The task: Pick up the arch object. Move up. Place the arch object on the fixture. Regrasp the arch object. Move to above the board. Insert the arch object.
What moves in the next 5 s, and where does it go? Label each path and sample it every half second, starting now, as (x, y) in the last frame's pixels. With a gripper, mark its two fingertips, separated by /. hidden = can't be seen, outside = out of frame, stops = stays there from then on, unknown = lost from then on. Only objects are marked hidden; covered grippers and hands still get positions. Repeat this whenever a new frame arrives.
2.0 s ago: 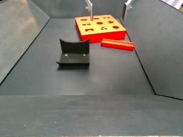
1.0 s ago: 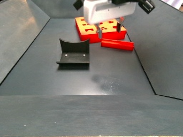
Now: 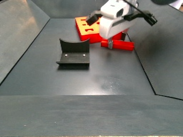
red arch-shaped bar: (118, 45) (117, 45) (117, 45) (116, 46) (115, 47) (115, 44) (116, 40) (116, 36) (117, 26) (120, 13) (116, 14)
gripper: (111, 48)/(121, 41) (110, 51)/(120, 44) (108, 50)/(118, 43) (107, 51)/(117, 45) (110, 50)/(115, 47) (109, 49)/(114, 46) (109, 48)/(114, 45) (110, 39)/(115, 36) (111, 28)/(116, 26) (113, 16)/(119, 14) (110, 15)/(117, 14)

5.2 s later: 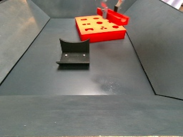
red arch-shaped bar: (113, 16) (103, 21) (90, 19) (79, 16) (73, 12) (73, 13) (74, 23) (75, 40) (74, 41) (74, 43) (74, 43)
gripper: (105, 18)/(113, 17) (94, 22)/(104, 23) (86, 24)/(96, 24) (73, 15)/(84, 15) (67, 13)/(78, 14) (68, 12)/(79, 13) (69, 22)/(79, 22) (69, 40)/(79, 40) (69, 43)/(78, 43) (63, 41)/(83, 41) (60, 27)/(82, 27)

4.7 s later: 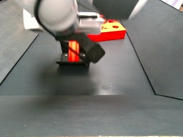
gripper: (62, 36)/(83, 36) (58, 20)/(82, 20) (57, 0)/outside outside outside outside outside outside outside (62, 10)/(85, 8) (64, 27)/(85, 26)

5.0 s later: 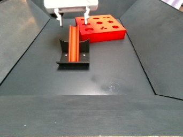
red arch-shaped bar: (74, 43) (75, 43) (74, 34) (73, 17) (73, 6) hidden hidden hidden (101, 1) (97, 6) (92, 11)
gripper: (64, 27)/(85, 26) (69, 37)/(81, 36) (69, 26)/(78, 25) (68, 9)/(78, 8) outside outside outside outside outside outside (86, 4)/(94, 3)

